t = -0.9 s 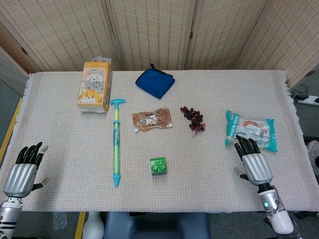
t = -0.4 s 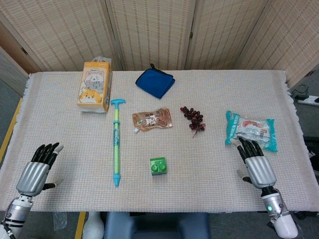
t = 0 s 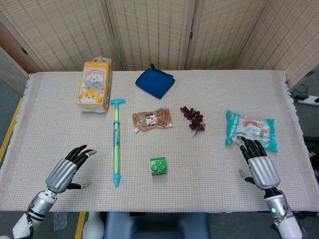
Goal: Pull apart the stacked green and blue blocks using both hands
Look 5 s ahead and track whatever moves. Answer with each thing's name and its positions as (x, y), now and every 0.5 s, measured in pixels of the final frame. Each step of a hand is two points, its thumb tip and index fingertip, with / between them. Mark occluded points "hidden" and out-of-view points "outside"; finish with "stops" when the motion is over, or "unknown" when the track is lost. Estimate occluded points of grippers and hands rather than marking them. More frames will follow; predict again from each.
green block: (158, 166) (158, 166) (158, 166) (158, 166) (158, 165) (156, 165) (154, 162) (152, 162) (149, 155) (148, 149) (147, 151)
blue block: (159, 167) (159, 167) (159, 167) (159, 167) (159, 167) (157, 166) (157, 163) (156, 163) (154, 155) (154, 150) (153, 151)
left robot hand: (91, 182)/(96, 151) (124, 183)/(133, 151) (149, 180)/(155, 147) (155, 178)/(160, 146) (157, 175)/(160, 145) (155, 173)/(157, 145) (152, 170)/(154, 152) (151, 171)/(153, 154) (148, 164)/(149, 146) (147, 158)/(147, 140) (147, 160)/(147, 142)
right robot hand: (239, 170)/(233, 138) (243, 165)/(239, 133) (246, 161)/(245, 128) (248, 160)/(246, 126) (250, 159)/(248, 126) (249, 159)/(247, 125) (248, 159)/(246, 126) (240, 160)/(237, 129) (210, 162)/(206, 131) (176, 163)/(173, 138) (166, 164)/(161, 138)

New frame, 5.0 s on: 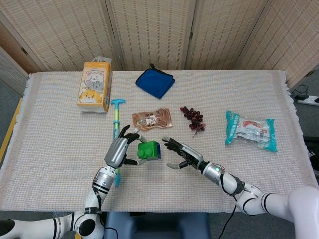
green block: (147, 151) (150, 152) (150, 152) (150, 150) (155, 149) (149, 145) (131, 149) (129, 155) (130, 159) stops
blue block: (153, 151) (156, 152) (155, 152) (155, 150) (157, 150) (160, 148) (183, 149) (195, 155) (186, 153) (176, 152) (174, 152)
left robot hand: (147, 160)/(147, 142) (149, 161)/(149, 143) (149, 161)/(150, 143) (149, 159)/(149, 142) (152, 160)/(152, 142) (147, 154)/(145, 137) (129, 158)/(127, 143) (127, 164)/(125, 149) (129, 166)/(126, 138) (119, 163)/(121, 132) (67, 170)/(63, 139)
right robot hand: (166, 164)/(161, 138) (160, 163)/(156, 138) (157, 161)/(151, 141) (156, 159)/(154, 140) (161, 158)/(156, 139) (162, 156)/(158, 139) (186, 158)/(181, 139) (197, 164)/(192, 146) (198, 164)/(193, 139) (206, 162)/(195, 132) (238, 161)/(232, 129)

